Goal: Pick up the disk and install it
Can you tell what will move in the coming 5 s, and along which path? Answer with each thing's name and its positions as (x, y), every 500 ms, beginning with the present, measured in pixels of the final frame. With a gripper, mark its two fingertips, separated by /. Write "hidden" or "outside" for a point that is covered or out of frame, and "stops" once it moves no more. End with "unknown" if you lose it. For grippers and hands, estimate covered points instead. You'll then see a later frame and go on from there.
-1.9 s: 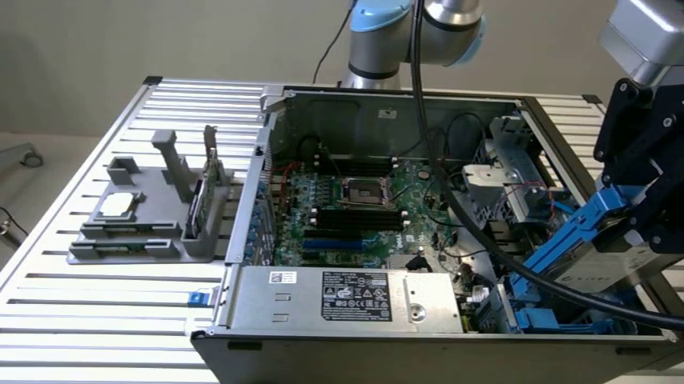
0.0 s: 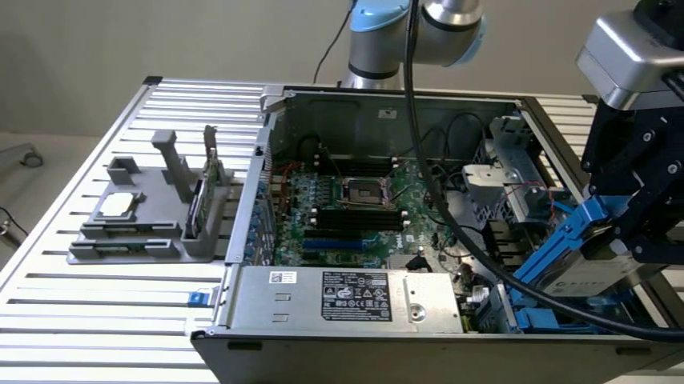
hard disk in blue caddy: (580, 257) (586, 249) (587, 246) (585, 248) (582, 252) (579, 255) (577, 257) (575, 259) (573, 261) (571, 263) (568, 265)

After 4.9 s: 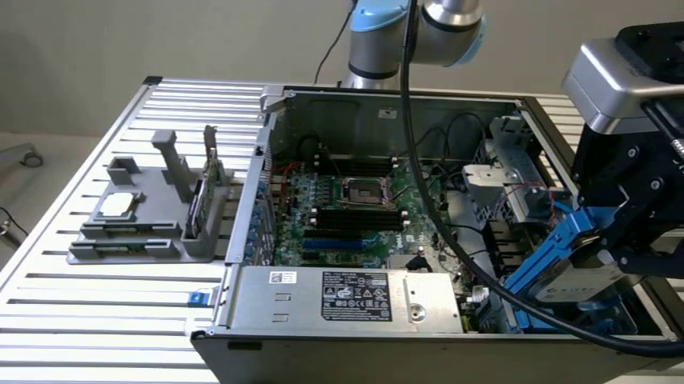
hard disk in blue caddy: (569, 265) (568, 266) (566, 267) (556, 282) (545, 298) (541, 304) stops
gripper: (573, 240)/(584, 265) (571, 241)/(583, 266) (570, 241)/(582, 266) (568, 233)/(588, 273) (569, 232)/(588, 271) (571, 232)/(590, 271) (576, 246)/(585, 262) (578, 259)/(578, 259) (578, 263)/(579, 263) (582, 266)/(582, 267) (585, 270)/(585, 271)

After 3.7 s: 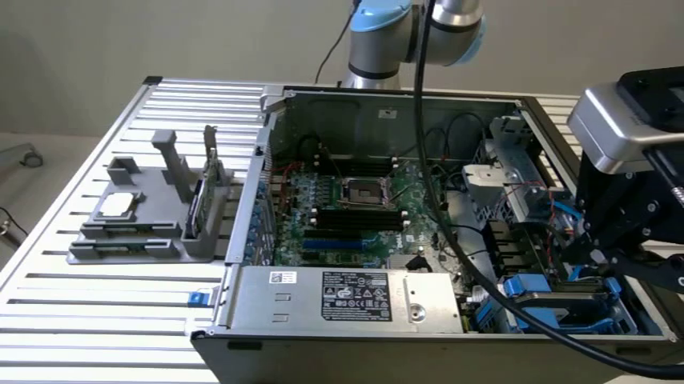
gripper: (578, 260)/(578, 261) (580, 264)/(580, 265) (583, 268)/(583, 268) (585, 272)/(585, 273) (581, 277)/(582, 278) (578, 281)/(578, 282) (573, 286)/(574, 286) (570, 290)/(570, 291) (565, 294)/(565, 295) stops

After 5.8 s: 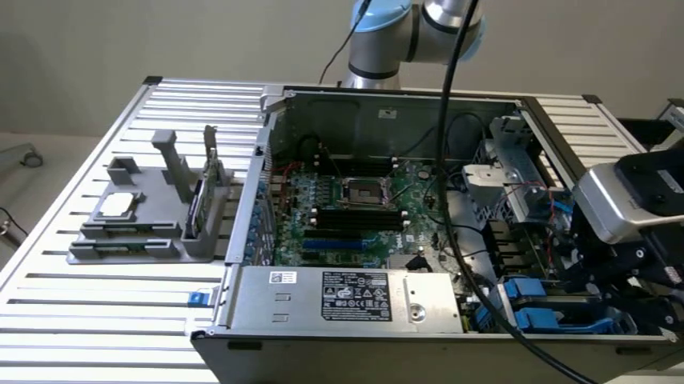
gripper: (571, 283)/(573, 287) (572, 269)/(583, 292) (572, 264)/(587, 296) (575, 264)/(588, 297) (580, 263)/(590, 296) (585, 262)/(593, 294) (591, 260)/(597, 293) (597, 259)/(600, 291) (602, 258)/(603, 290) (607, 258)/(606, 289) (611, 259)/(607, 289)

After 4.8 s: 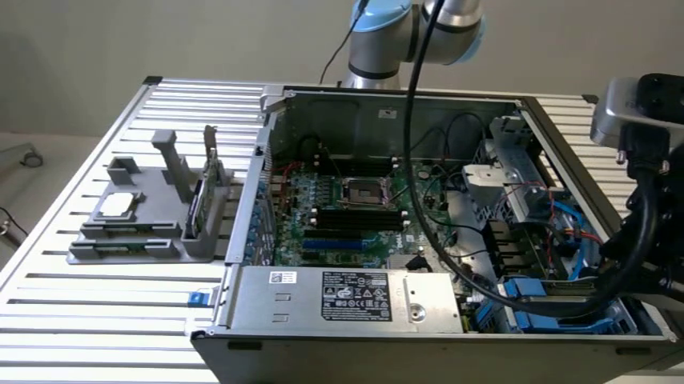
gripper: (610, 259)/(607, 289) (613, 260)/(608, 289) (617, 261)/(609, 289) (620, 263)/(609, 290) (622, 265)/(609, 290) (625, 267)/(610, 291) (628, 270)/(611, 293) (632, 274)/(611, 295) (635, 277)/(611, 295) (627, 279)/(602, 296) (616, 281)/(590, 295)

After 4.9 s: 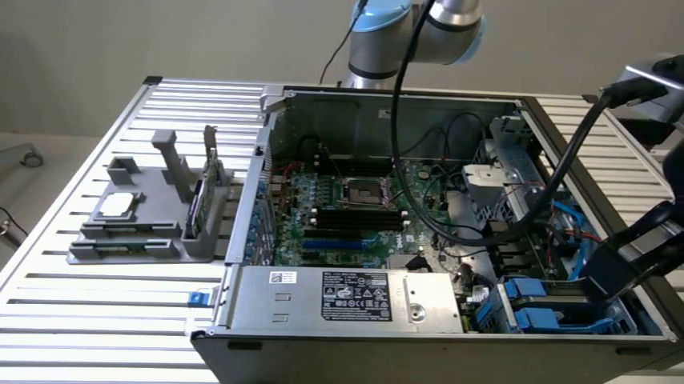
gripper: (617, 281)/(592, 296) (611, 282)/(585, 295) (611, 283)/(582, 293) (612, 285)/(582, 291) (614, 286)/(581, 290) (615, 288)/(580, 289) (616, 290)/(580, 287) (617, 292)/(579, 286) stops

